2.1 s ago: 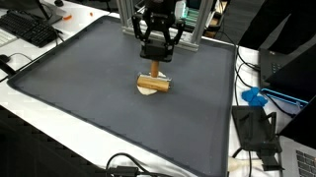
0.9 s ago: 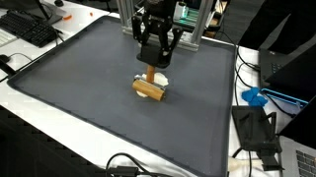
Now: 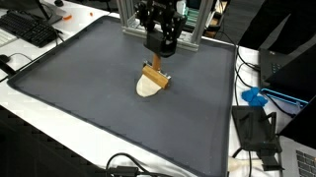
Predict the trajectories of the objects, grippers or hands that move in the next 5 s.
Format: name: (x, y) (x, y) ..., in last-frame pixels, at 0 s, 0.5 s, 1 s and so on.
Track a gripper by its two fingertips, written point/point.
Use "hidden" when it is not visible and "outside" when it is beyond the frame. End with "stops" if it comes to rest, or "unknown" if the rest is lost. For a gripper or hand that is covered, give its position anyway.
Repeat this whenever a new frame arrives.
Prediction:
wooden dough roller: (157, 68) (159, 68) (151, 70) (147, 72) (156, 69) (161, 66) (165, 51) (170, 34) (176, 18) (180, 7) (182, 2)
black robot gripper: (150, 39)/(169, 48) (156, 42)/(169, 52) (151, 45)/(160, 56) (149, 46)/(156, 58) (155, 44)/(166, 55) (158, 41)/(171, 52) outside outside outside outside outside

